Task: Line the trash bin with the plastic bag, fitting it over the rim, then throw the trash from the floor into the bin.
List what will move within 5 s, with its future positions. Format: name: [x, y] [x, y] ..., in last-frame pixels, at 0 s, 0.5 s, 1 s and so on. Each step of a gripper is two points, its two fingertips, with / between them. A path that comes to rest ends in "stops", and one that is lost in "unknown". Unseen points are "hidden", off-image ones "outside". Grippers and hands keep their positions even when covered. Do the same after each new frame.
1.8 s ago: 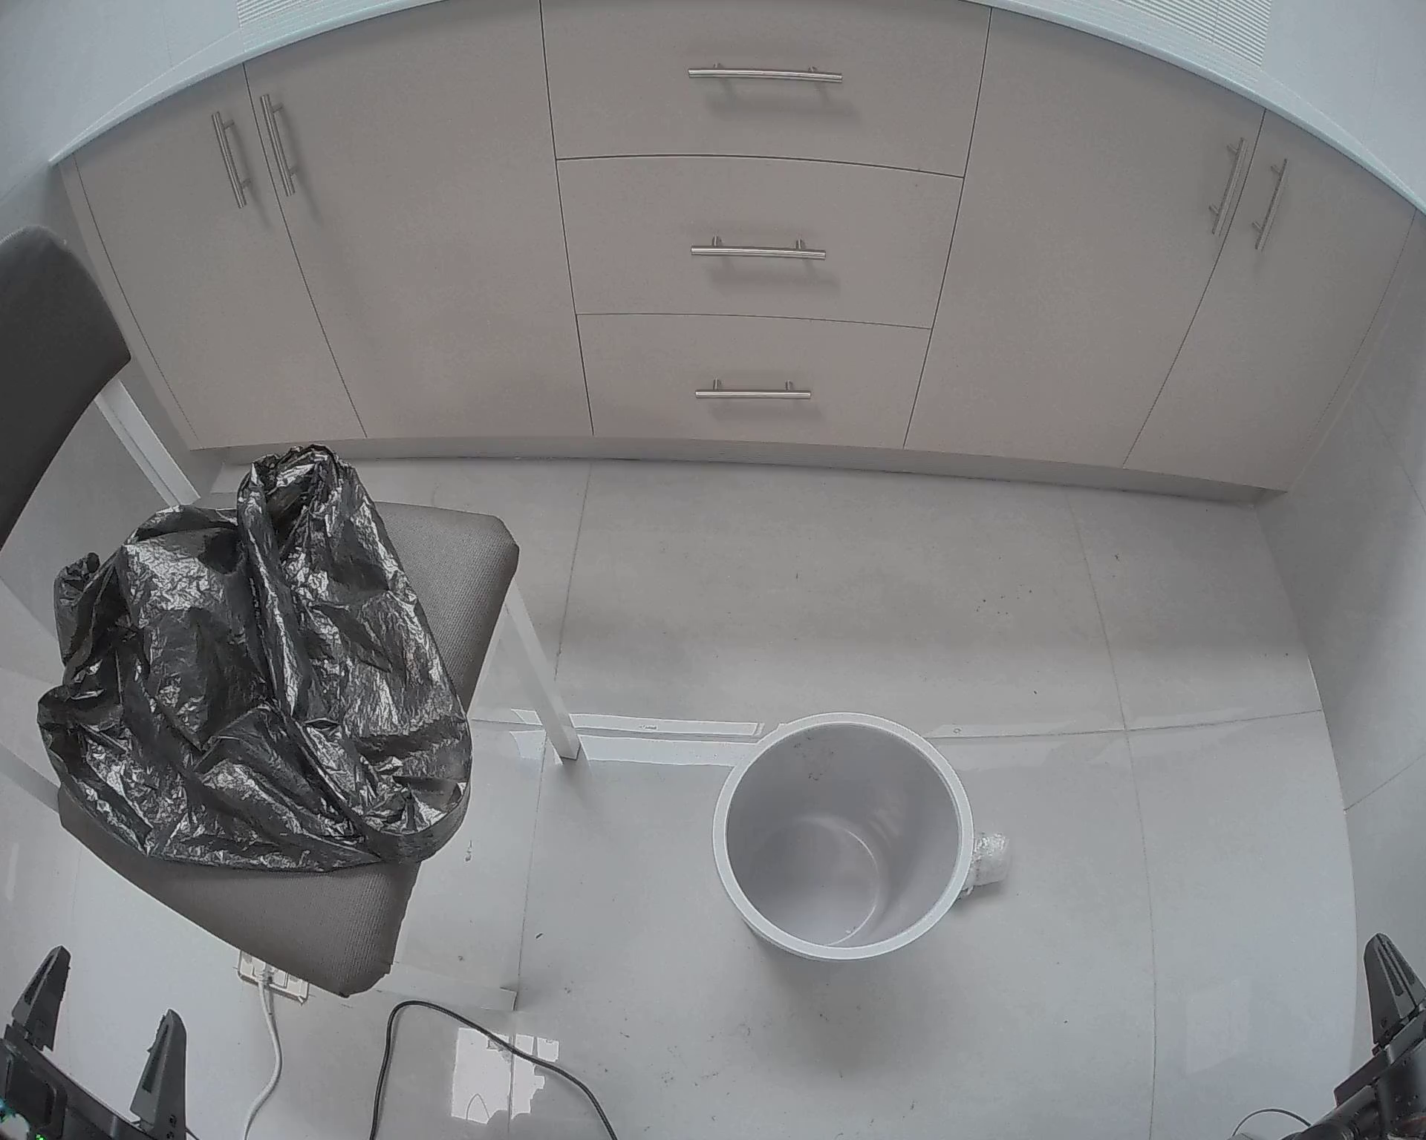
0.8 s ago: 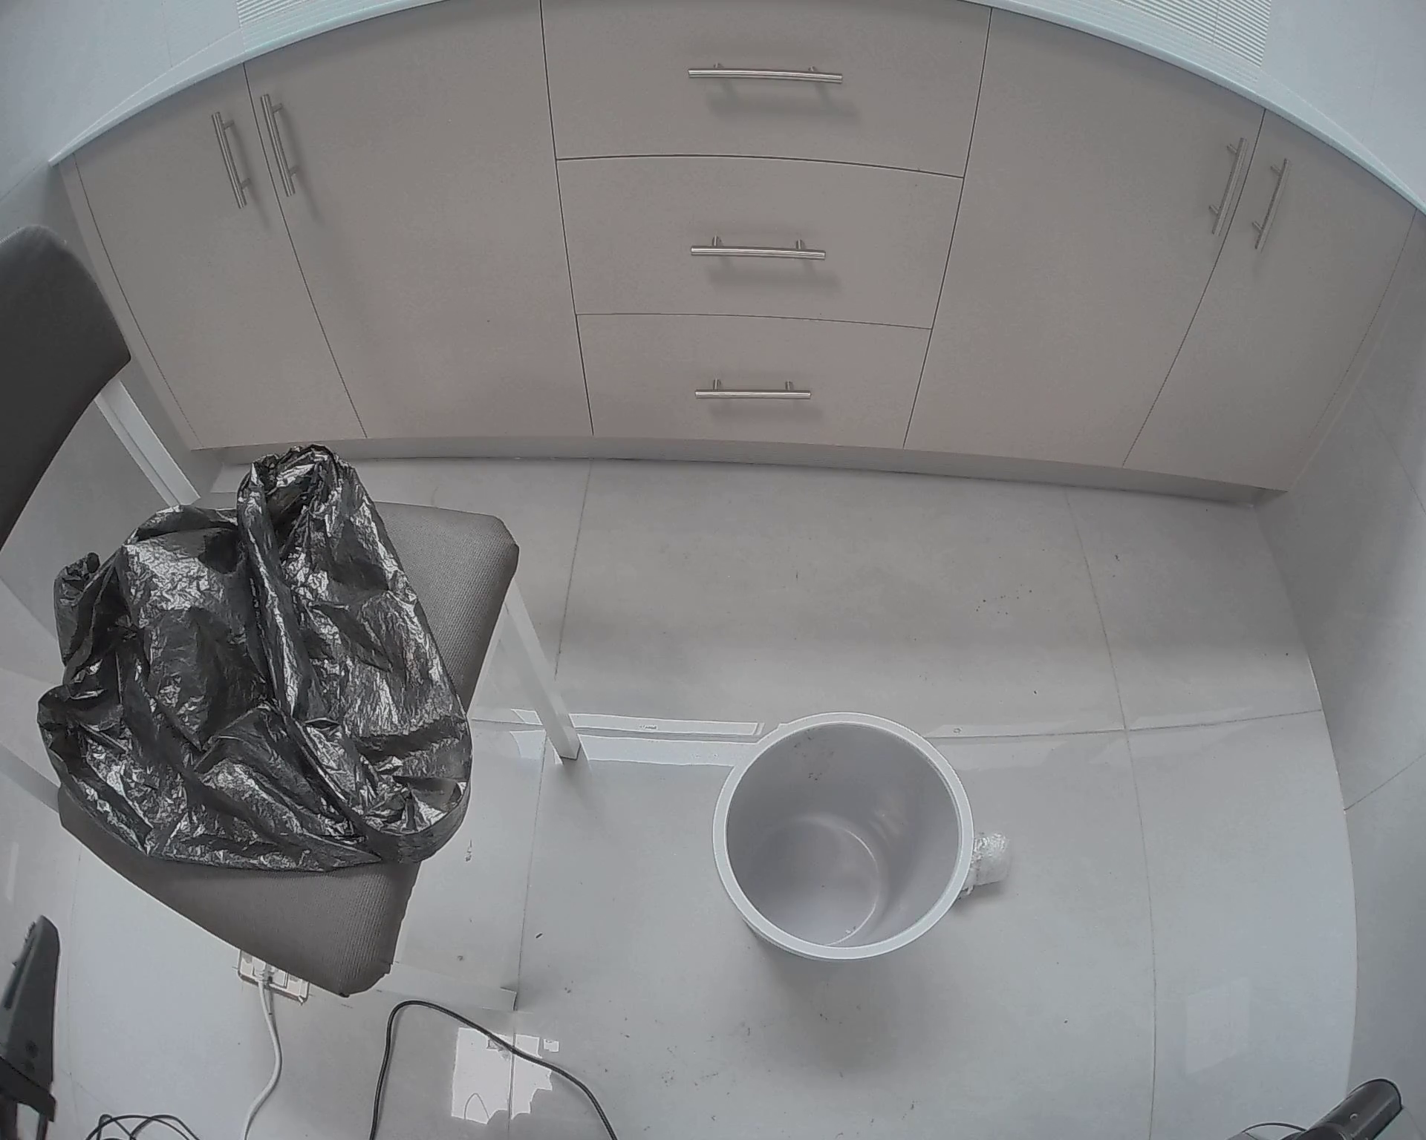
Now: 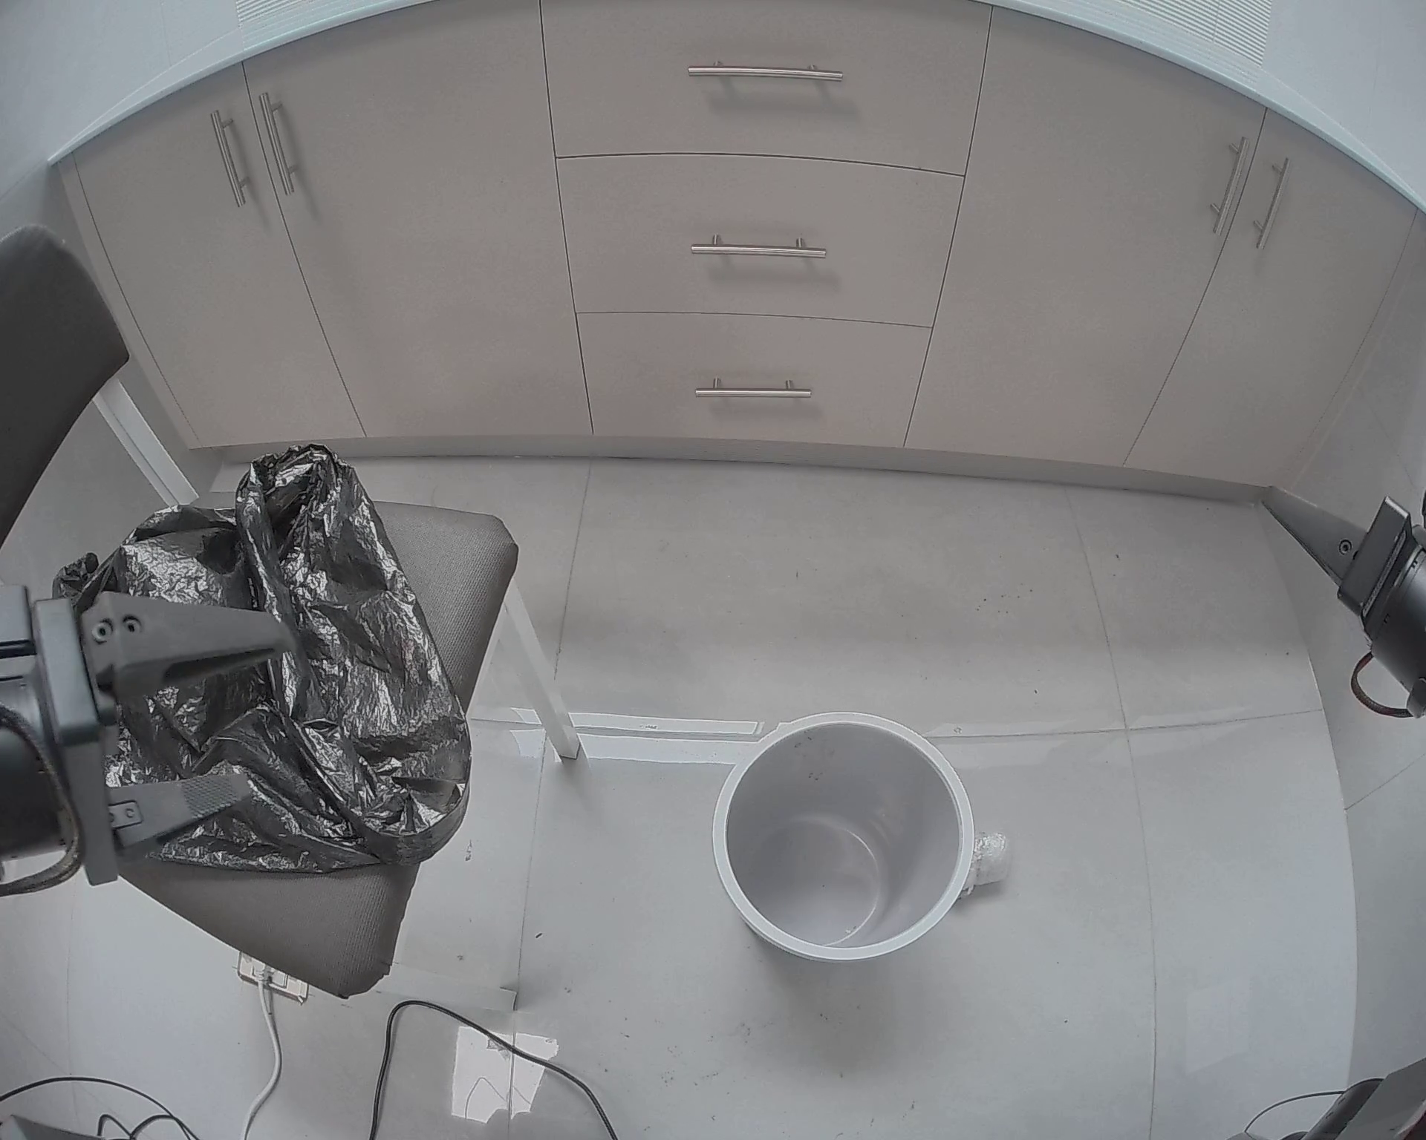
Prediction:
black plastic bag: [258, 679] [258, 679] [258, 679] [258, 679] [258, 679] [264, 676] [296, 694] [345, 727] [406, 784] [459, 921] [475, 982]
robot's left gripper: [238, 783]/[276, 639] [309, 833]/[386, 719] [305, 839]/[380, 732] [310, 808]/[392, 718] [318, 820]/[401, 740] [358, 790]/[365, 784] [369, 781]/[373, 778] [400, 788]/[404, 785] [419, 839]/[418, 841] [418, 1032]/[410, 1042] outside
robot's right gripper: [1272, 495]/[1273, 498] [1244, 514]/[1246, 516] [1220, 536]/[1222, 539] [1219, 532]/[1221, 535] [1216, 534]/[1218, 537] [1215, 536]/[1217, 539] [1214, 539]/[1216, 541] [1200, 565]/[1202, 567] [1133, 657]/[1136, 658] [1032, 689]/[1036, 689] [843, 912]/[847, 908]

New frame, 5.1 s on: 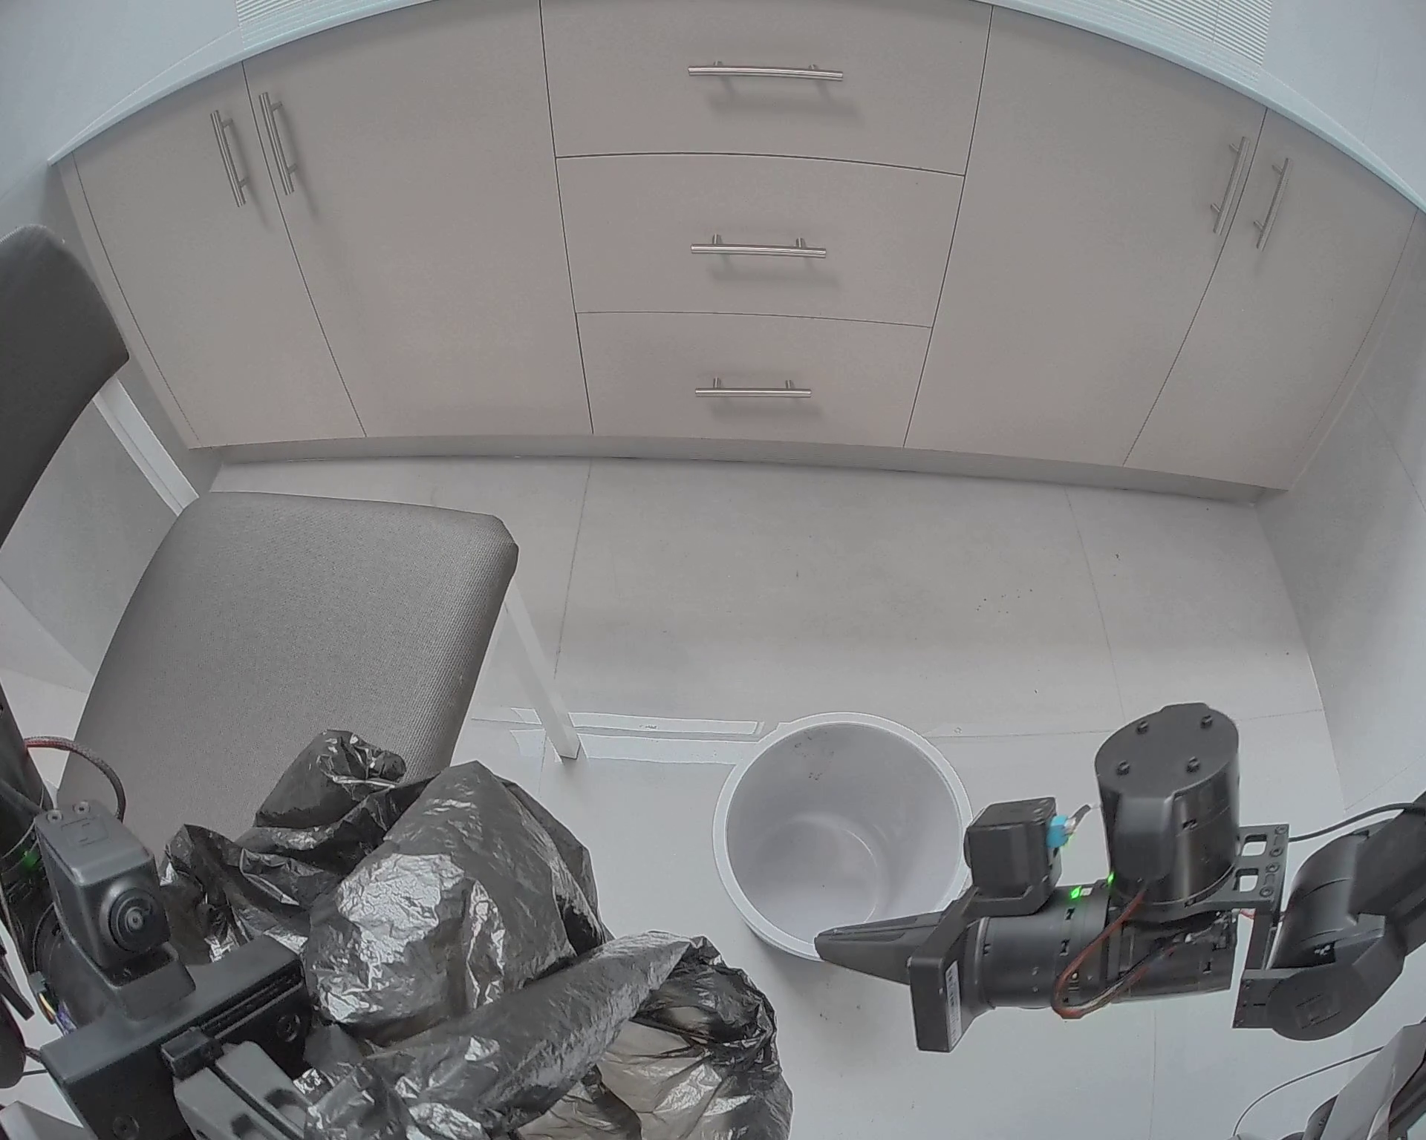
black plastic bag: [479, 991] [463, 997] [447, 1002] [434, 1007] [429, 1011] [510, 996] [648, 969] [774, 938] [859, 899] [874, 865] [876, 852]
robot's left gripper: outside outside outside outside outside outside outside [644, 1053]/[639, 1063] [758, 878]/[759, 883] [812, 710]/[816, 711] [828, 749]/[831, 749]
robot's right gripper: [824, 943]/[828, 939] [704, 999]/[804, 920] [655, 1030]/[753, 955] [621, 1083]/[706, 1013] [598, 1090]/[672, 1031] [663, 1024]/[667, 1021] [774, 963]/[777, 959] [948, 933]/[950, 930] [975, 883]/[977, 880] [943, 845]/[945, 843] [944, 830]/[946, 829]

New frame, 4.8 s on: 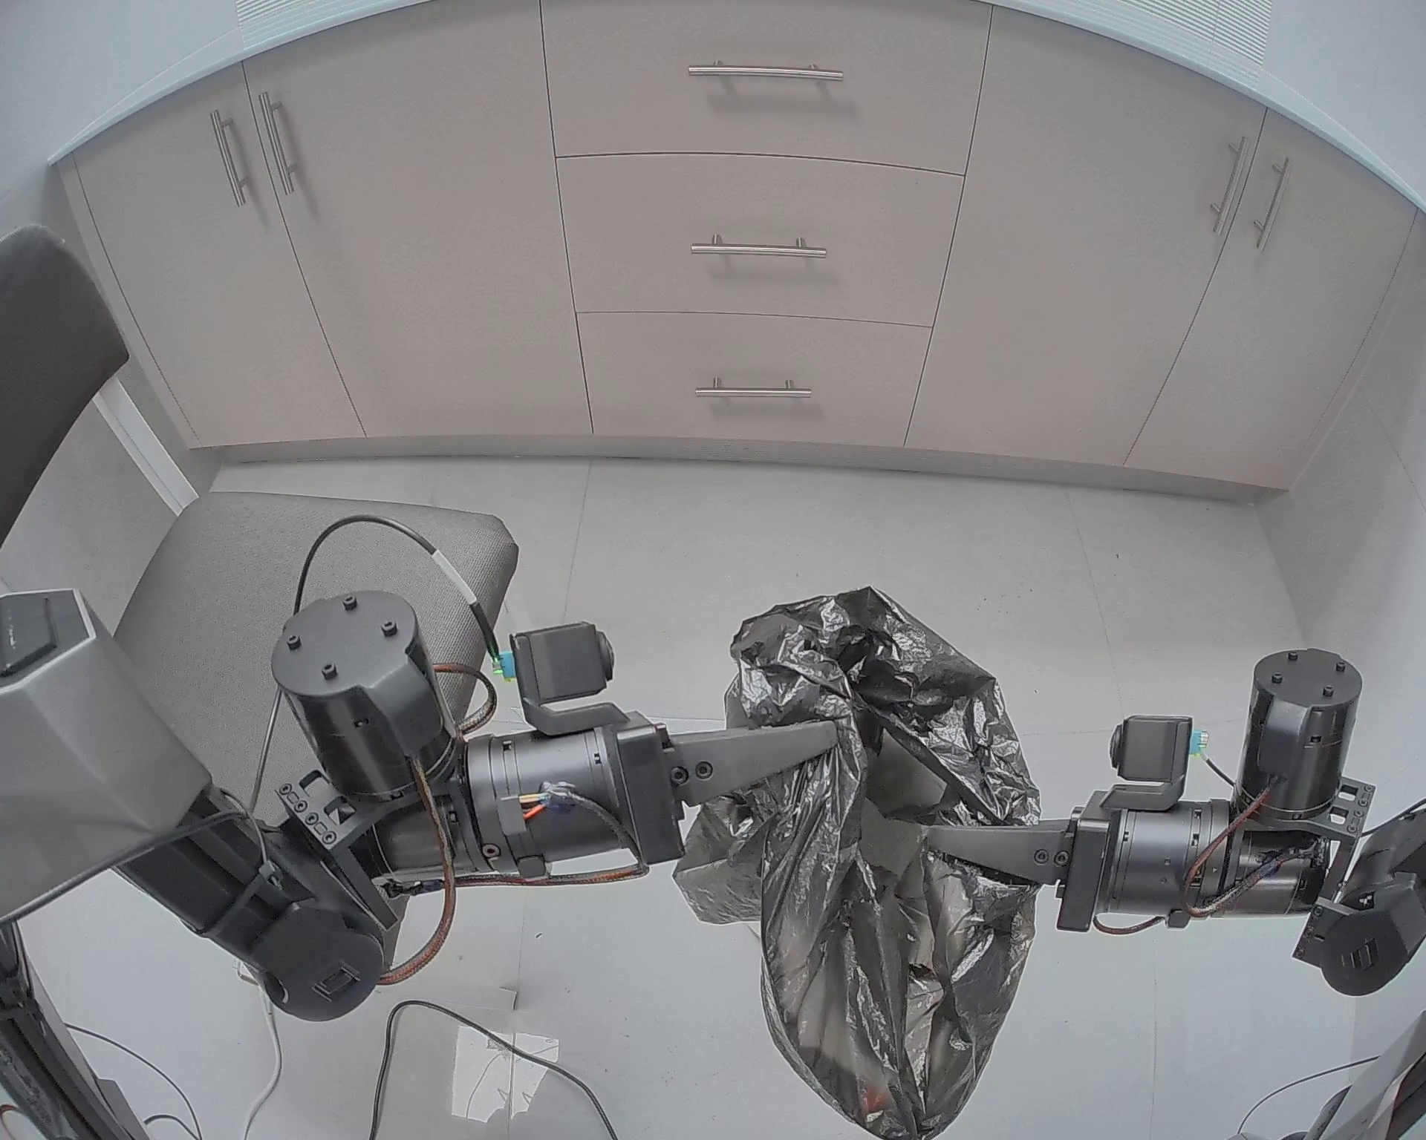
black plastic bag: [873, 846] [879, 860] [871, 865] [844, 858] [834, 857] [827, 855] [824, 845] [828, 834] [839, 827] [849, 821] [849, 821]
robot's left gripper: [825, 731]/[828, 732] [832, 769]/[835, 770] [815, 802]/[818, 803] [775, 803]/[778, 803] [759, 798]/[762, 798] [737, 808]/[740, 809] [718, 816]/[722, 816] [729, 814]/[733, 814] [746, 811]/[750, 811] [743, 807]/[748, 807] [726, 805]/[731, 805]
robot's right gripper: [938, 836]/[941, 835] [938, 838]/[940, 836] [927, 848]/[930, 847] [896, 822]/[899, 821] [878, 835]/[881, 834] [899, 820]/[901, 820] [913, 804]/[916, 804] [933, 780]/[936, 780] [944, 772]/[948, 772] [962, 764]/[965, 763] [975, 780]/[979, 779]

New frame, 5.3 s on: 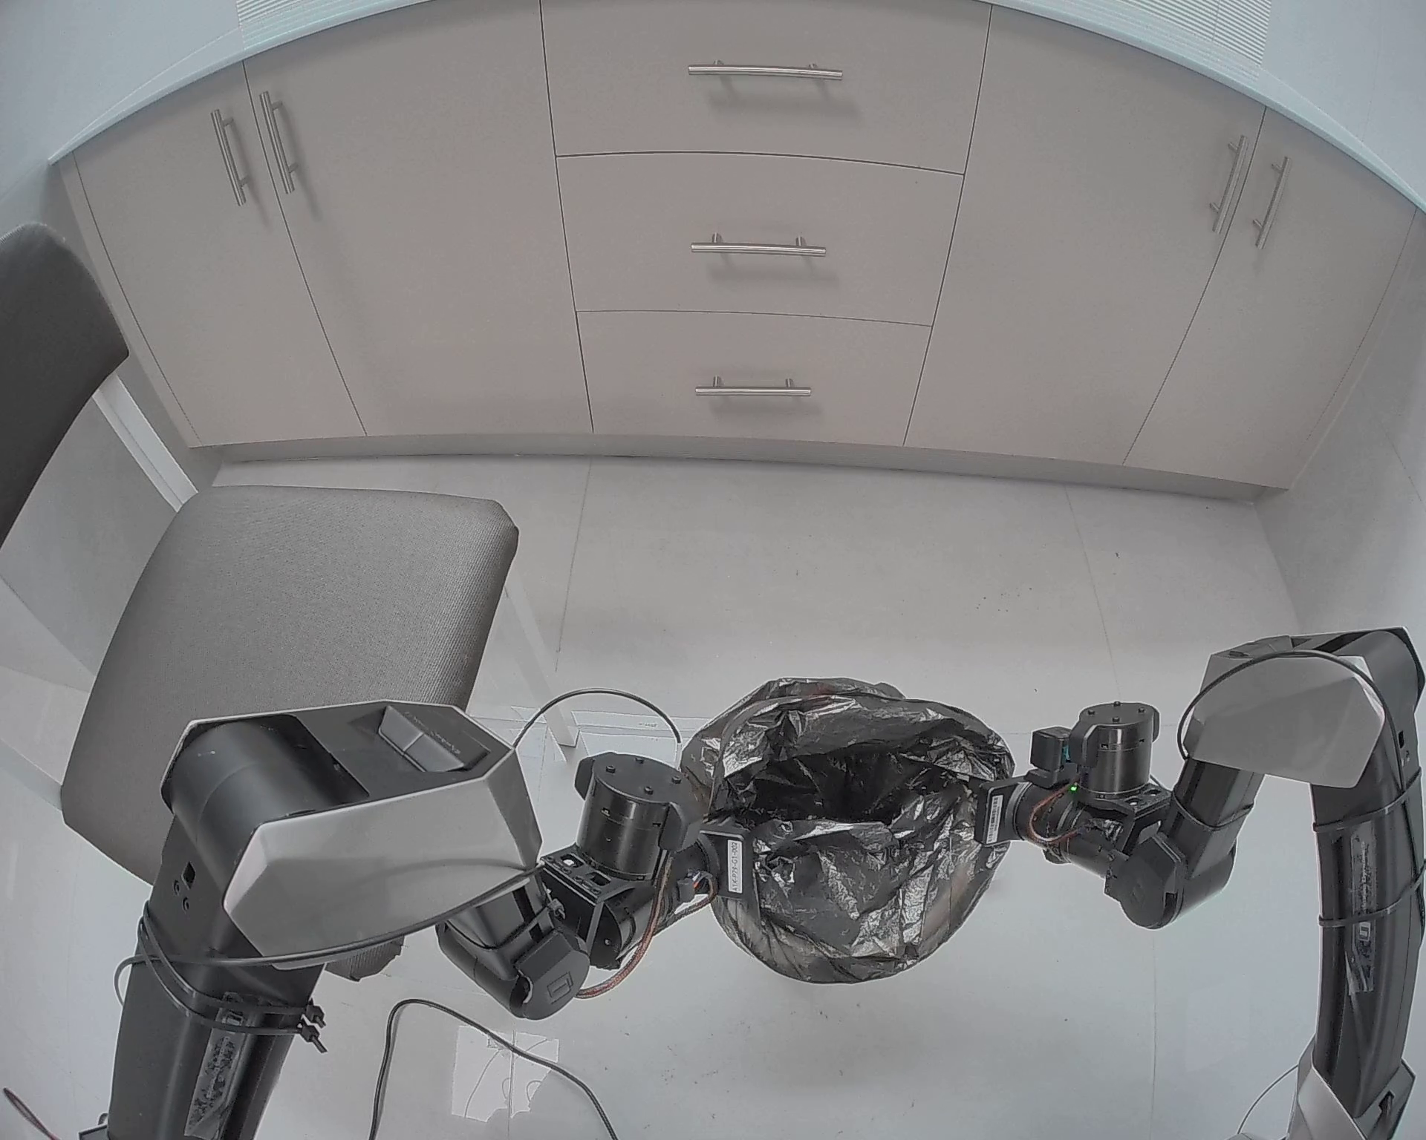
robot's left gripper: [725, 816]/[730, 816] [724, 821]/[729, 822] [719, 813]/[724, 814] [717, 810]/[722, 810] [717, 809]/[722, 810] [709, 799]/[714, 800] [700, 793]/[705, 794] [639, 790]/[740, 800] [627, 768]/[725, 752] [603, 777]/[704, 778] [602, 793]/[702, 795]
robot's right gripper: [976, 780]/[980, 779] [964, 776]/[1002, 770] [936, 774]/[1019, 758] [869, 762]/[959, 733] [878, 705]/[966, 676] [875, 684]/[962, 659] [874, 676]/[959, 653] [871, 680]/[956, 657] stops

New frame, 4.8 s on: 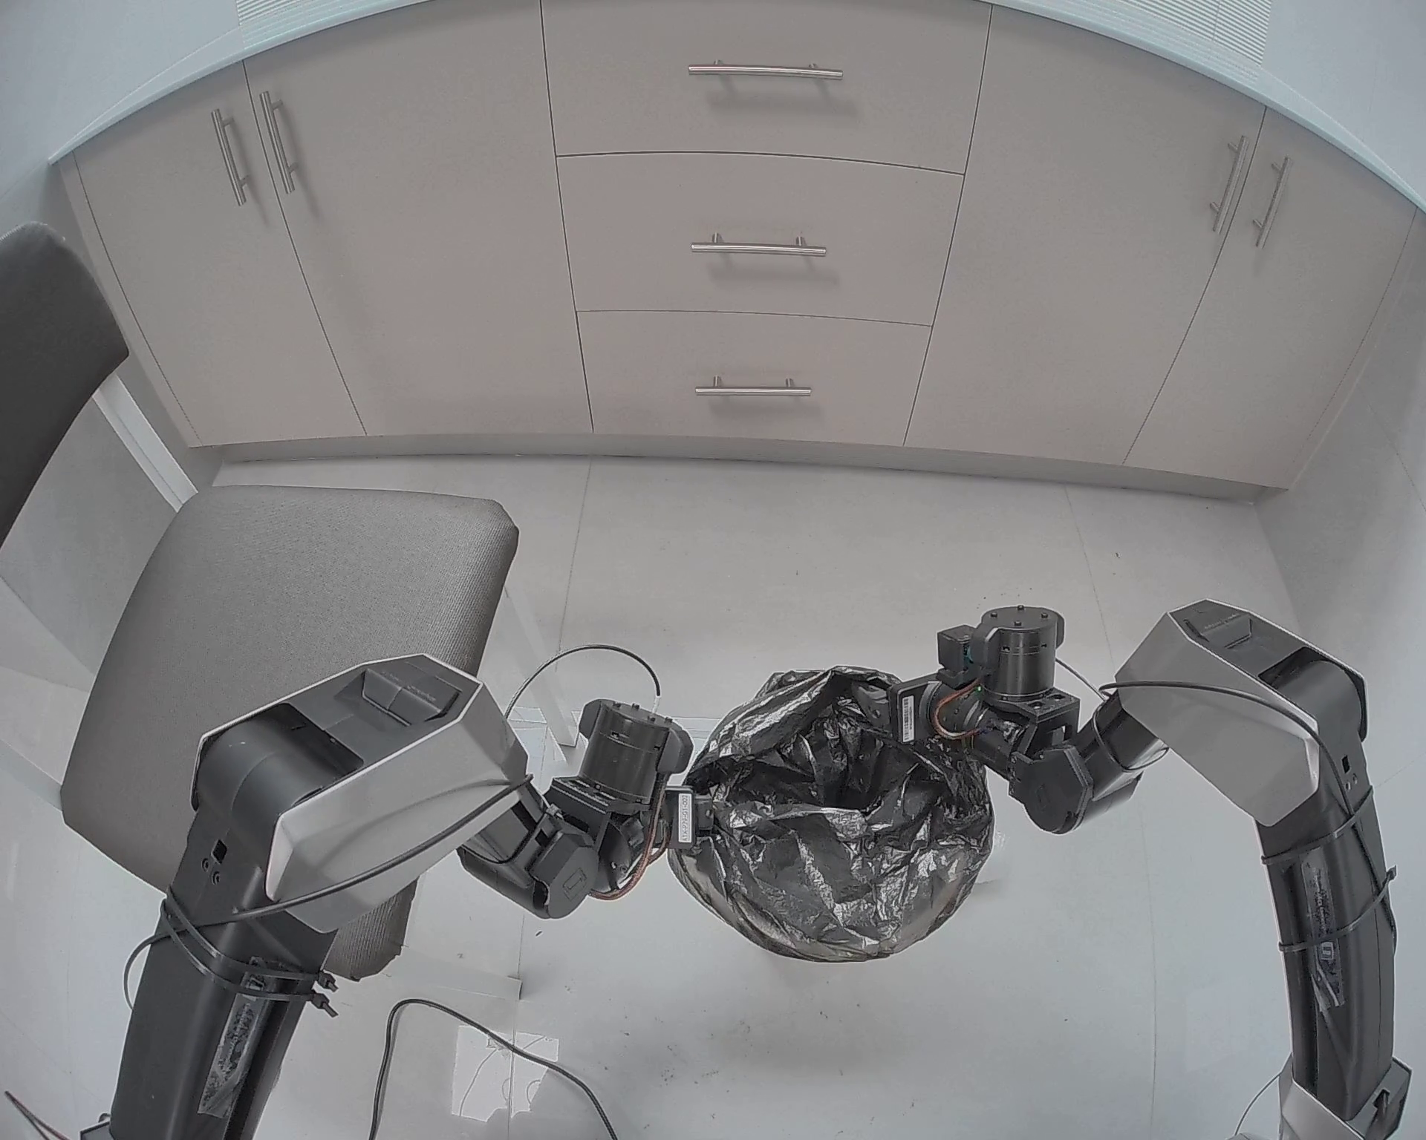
black plastic bag: [833, 815] [833, 810] [853, 830] [867, 843] stops
white round trash bin: [842, 824] [840, 824] [855, 841] [867, 852] stops
robot's left gripper: [601, 793]/[701, 795] [601, 795]/[701, 798] [610, 806]/[711, 810] [641, 833]/[745, 834] [648, 810]/[754, 801] [626, 801]/[728, 789] [622, 836]/[723, 837] [616, 854]/[717, 864] stops
robot's right gripper: [862, 684]/[947, 661] [861, 676]/[944, 655] [870, 690]/[951, 668] [878, 715]/[959, 686] [864, 718]/[948, 677] [869, 709]/[953, 670] [874, 713]/[957, 674] [897, 701]/[980, 667] [909, 698]/[990, 667] [919, 714]/[996, 684] [936, 704]/[1013, 676]

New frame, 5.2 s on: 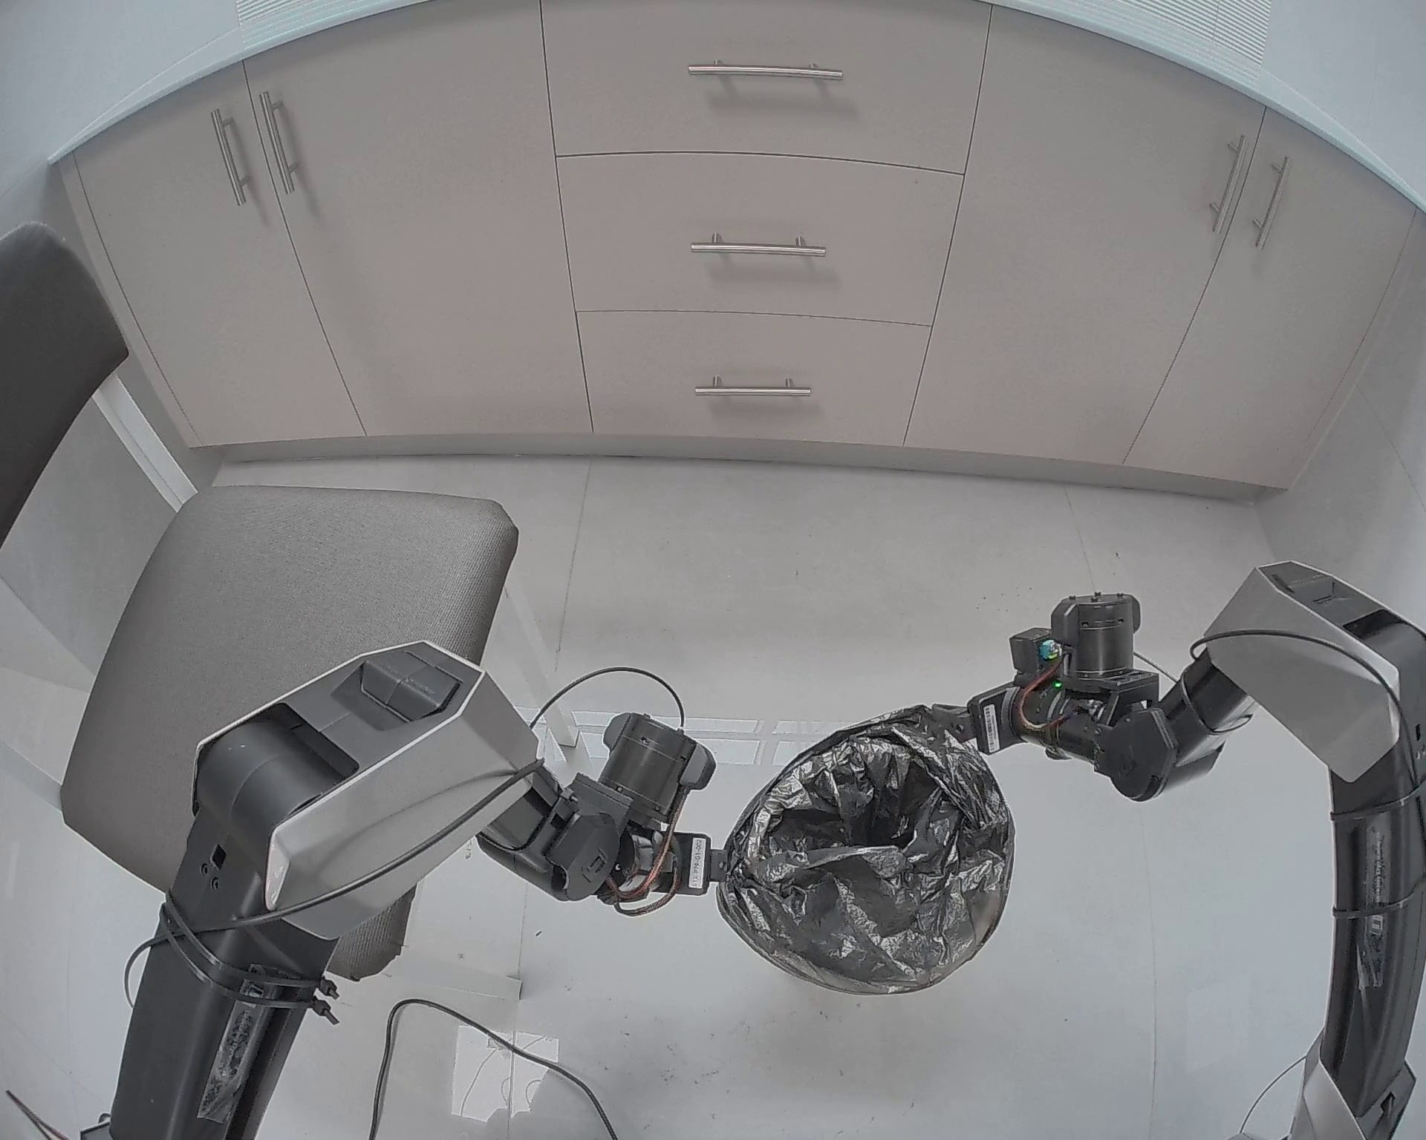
robot's right gripper: [942, 710]/[1022, 679] [974, 791]/[1054, 752] [1007, 826]/[1084, 793] [1014, 816]/[1090, 785] [1019, 794]/[1097, 765] [924, 783]/[1008, 744] [843, 802]/[927, 755] [800, 844]/[883, 792] [821, 855]/[901, 809] [828, 833]/[906, 792] [836, 828]/[922, 781]

